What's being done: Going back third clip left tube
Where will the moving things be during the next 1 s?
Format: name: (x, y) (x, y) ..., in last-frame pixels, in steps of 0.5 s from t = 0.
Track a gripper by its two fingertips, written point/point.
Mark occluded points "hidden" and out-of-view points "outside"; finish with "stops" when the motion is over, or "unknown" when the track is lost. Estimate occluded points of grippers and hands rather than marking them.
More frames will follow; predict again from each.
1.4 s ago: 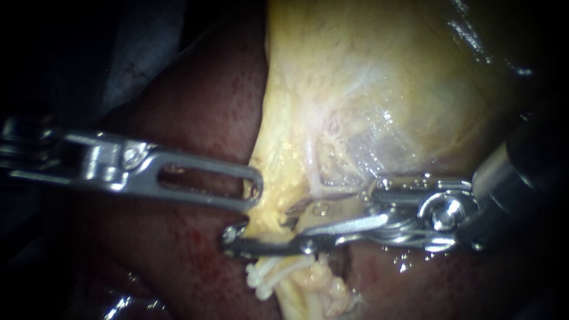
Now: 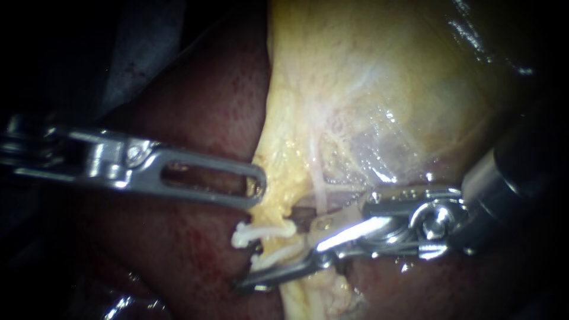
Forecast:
right gripper: (237, 285)/(252, 219) (272, 268)/(286, 213) (381, 229)/(375, 177)

